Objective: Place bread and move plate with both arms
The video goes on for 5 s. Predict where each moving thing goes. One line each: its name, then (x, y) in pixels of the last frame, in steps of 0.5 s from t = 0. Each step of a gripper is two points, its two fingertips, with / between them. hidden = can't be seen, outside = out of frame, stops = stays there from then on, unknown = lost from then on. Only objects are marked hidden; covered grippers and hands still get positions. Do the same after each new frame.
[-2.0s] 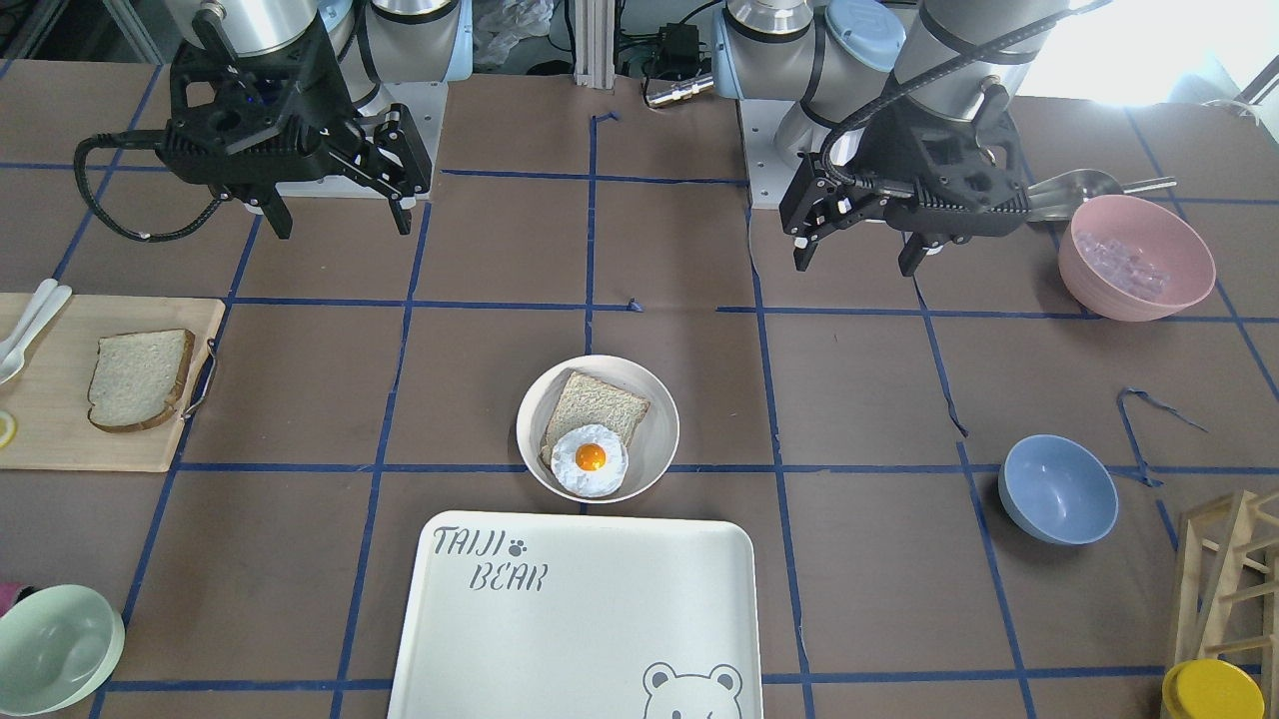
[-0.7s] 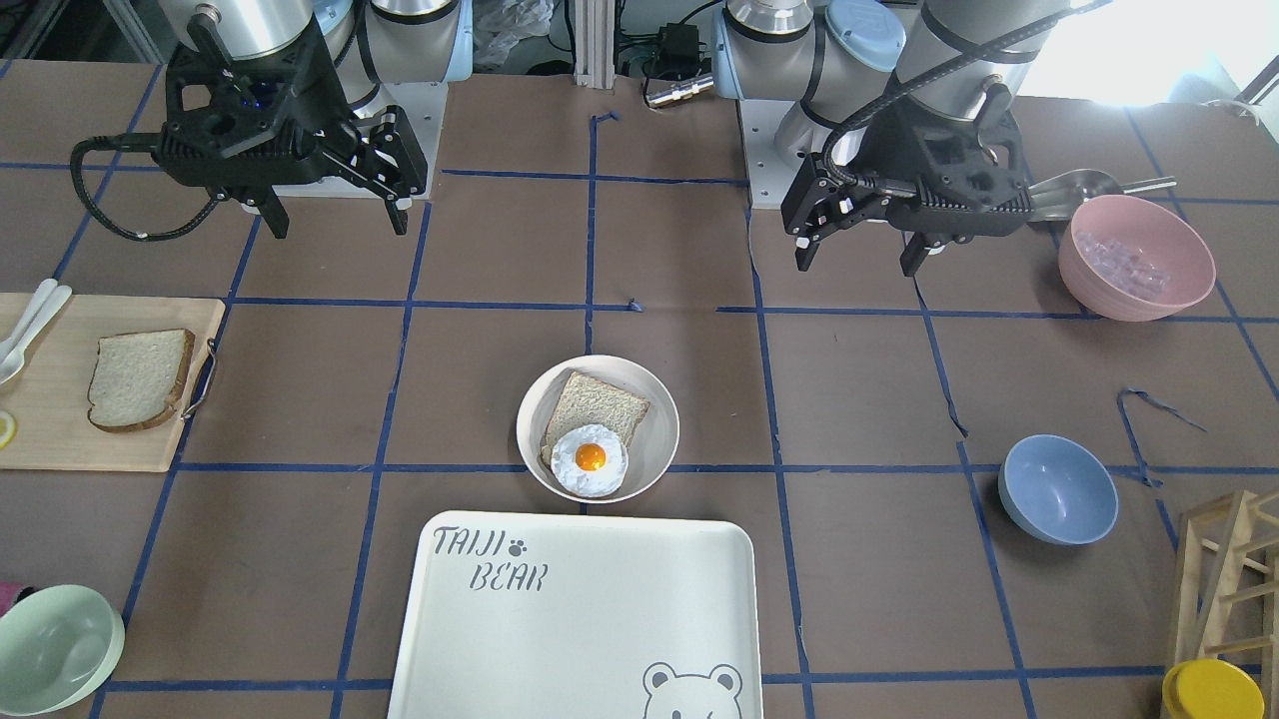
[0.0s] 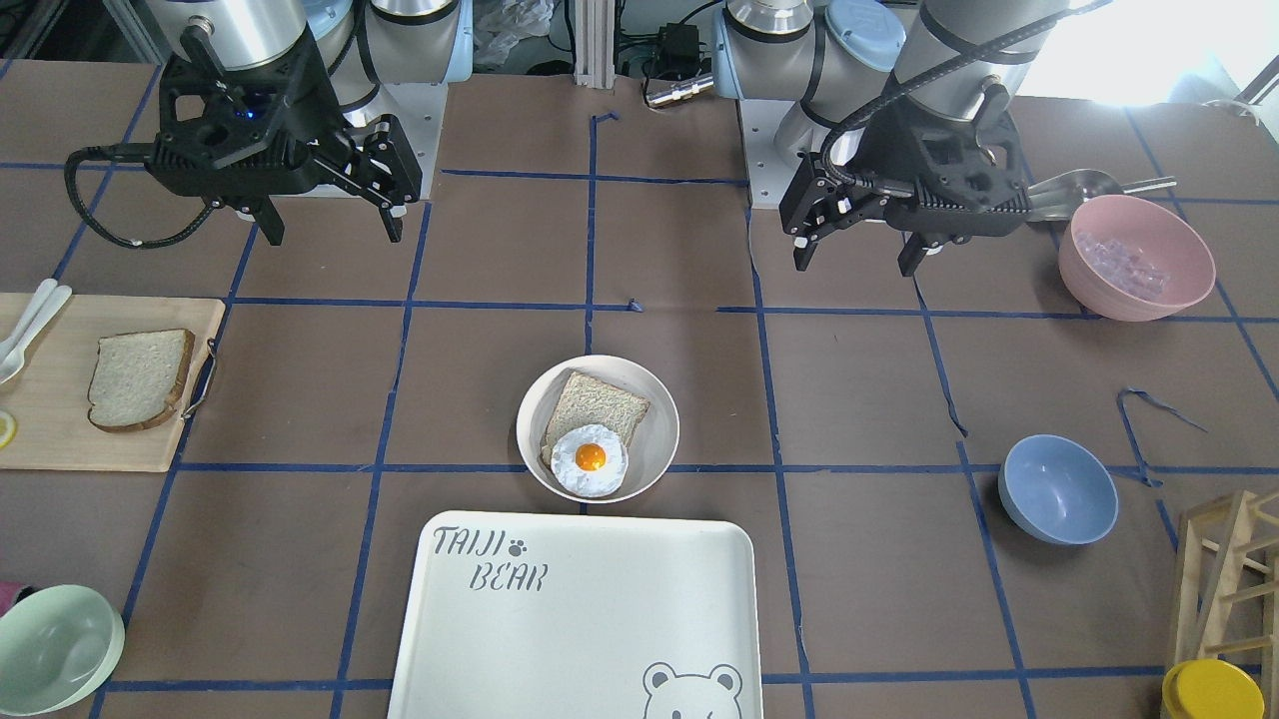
brown-crusted bread slice: (140, 379) (140, 379) (140, 379) (140, 379) (140, 379) (140, 379) (140, 379) (141, 377) (136, 370) (124, 357) (102, 346)
robot's right gripper: (393, 234)/(285, 237) (388, 237)/(280, 240) (297, 265)/(190, 268) (144, 333)/(54, 349) (100, 391)/(27, 417) (127, 397)/(61, 422) (146, 388)/(87, 411) (137, 383)/(100, 397) (113, 377)/(103, 381) (98, 358)/(88, 362) (78, 344)/(68, 346)

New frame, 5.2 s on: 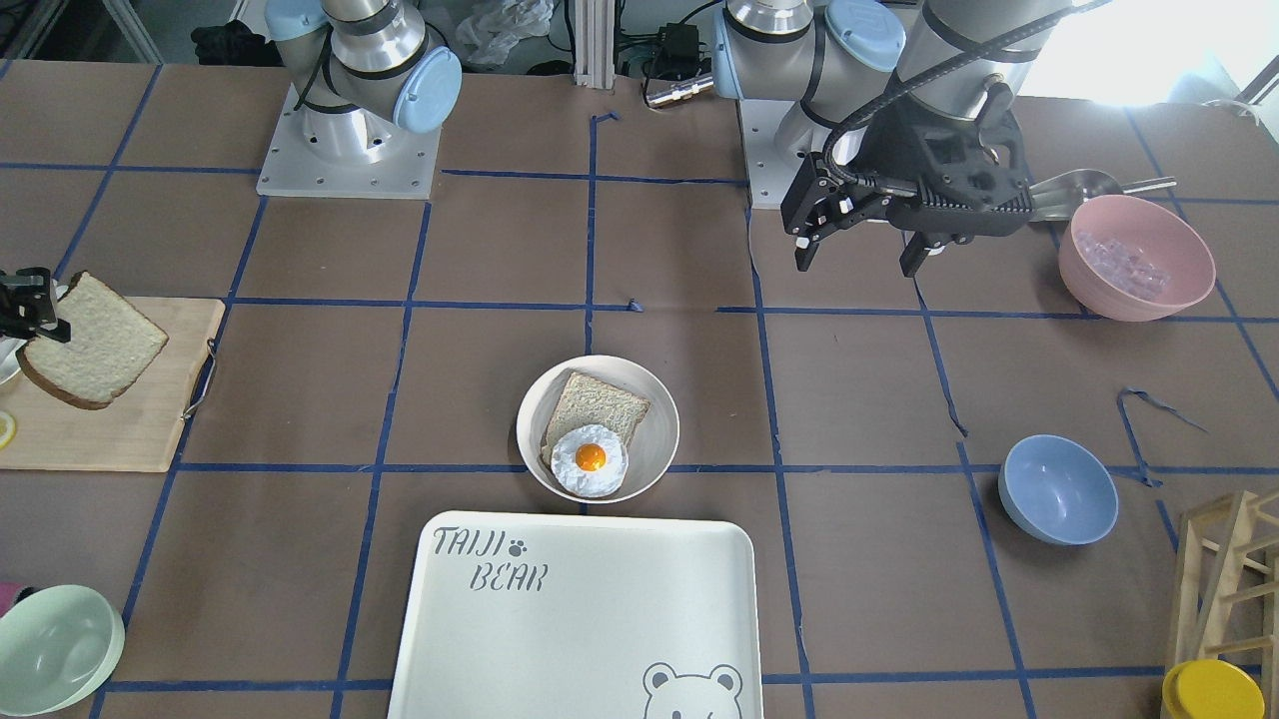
brown-crusted bread slice: (92, 342) (178, 329) (387, 352) (491, 378) (595, 404) (609, 417) (617, 428) stops
robot's left gripper: (899, 269)/(803, 264) (898, 268)/(803, 264) (898, 268)/(802, 264) (898, 269)/(803, 264) (899, 268)/(804, 264) (899, 269)/(804, 265) (899, 269)/(804, 265) (896, 269)/(801, 265) (861, 286)/(775, 288) (798, 343)/(731, 364) (737, 378)/(678, 402)
robot's right gripper: (69, 334)/(58, 337) (144, 320)/(132, 322) (407, 345)/(396, 346) (548, 385)/(539, 387) (585, 394)/(577, 397) (587, 398)/(579, 402) (590, 399)/(565, 407) (571, 417)/(493, 434) (418, 354)/(314, 370) (330, 239)/(218, 247) (349, 249)/(241, 260)

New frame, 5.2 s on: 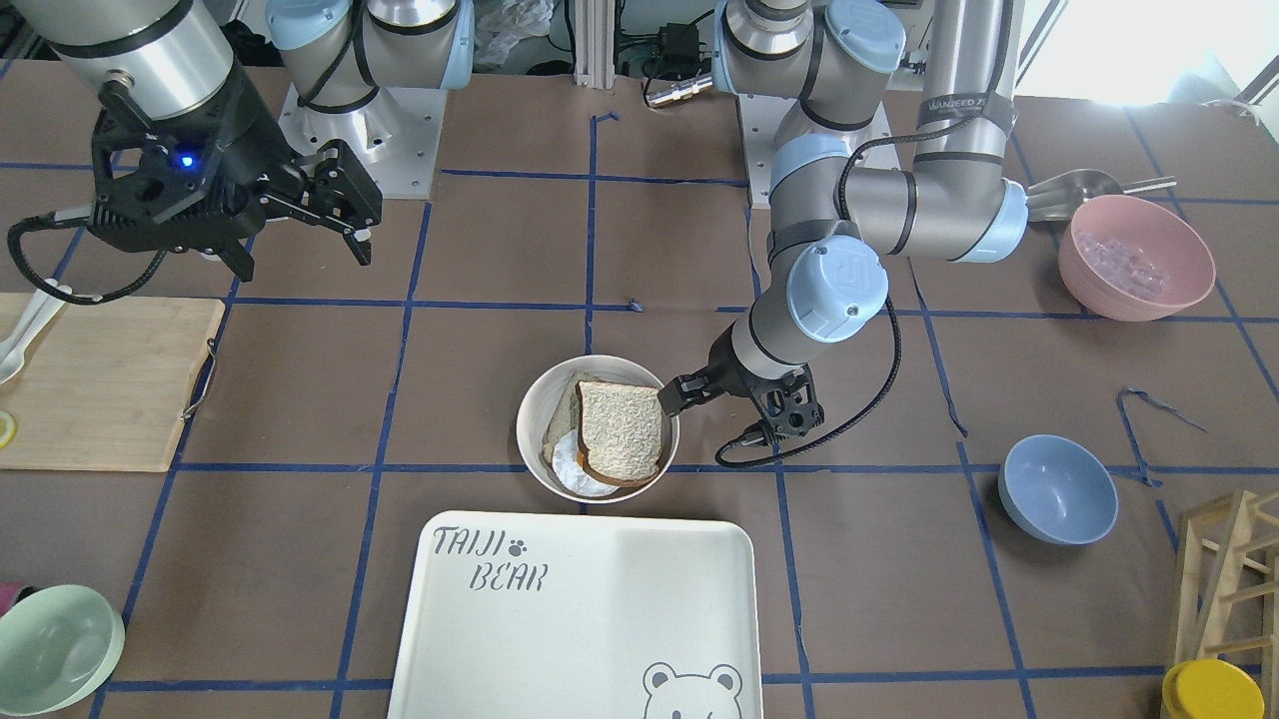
brown-crusted bread slice: (620, 431) (620, 431) (626, 436) (637, 444) (635, 456) (630, 469) (622, 526) (615, 601) (612, 620) stops
round white plate: (598, 427) (598, 427) (603, 432) (614, 442) (611, 457) (606, 475) (600, 535) (595, 612) (592, 625) stops
pale bread slice: (594, 417) (594, 417) (599, 425) (610, 439) (606, 456) (599, 474) (591, 535) (585, 610) (582, 627) stops
fried egg: (589, 459) (589, 459) (600, 466) (620, 479) (619, 497) (614, 516) (610, 581) (608, 662) (608, 677) stops
robot's left gripper: (730, 385)/(672, 406) (714, 397)/(674, 412) (705, 409)/(670, 421) (689, 420)/(683, 423) (687, 423)/(683, 424) (680, 419)/(677, 420) (683, 485)/(680, 486) (676, 569)/(673, 571) (672, 579)/(667, 581) (702, 532)/(652, 554) (734, 377)/(661, 401)
robot's right gripper: (362, 256)/(255, 271) (352, 262)/(242, 275) (330, 260)/(217, 268) stops

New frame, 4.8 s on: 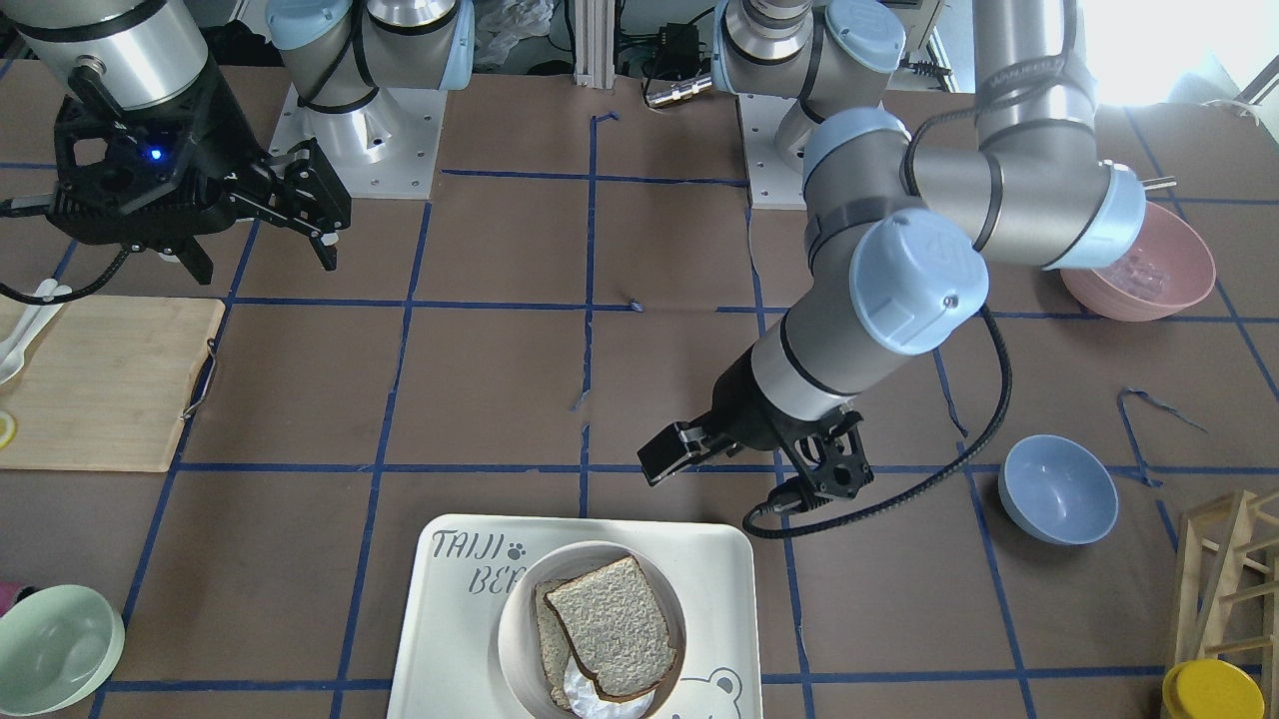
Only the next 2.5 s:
robot's left gripper: (723, 449)/(653, 477) (755, 274)/(679, 292) (825, 232)/(736, 229) (883, 266)/(786, 256) (902, 265)/(803, 257) (914, 265)/(815, 262)

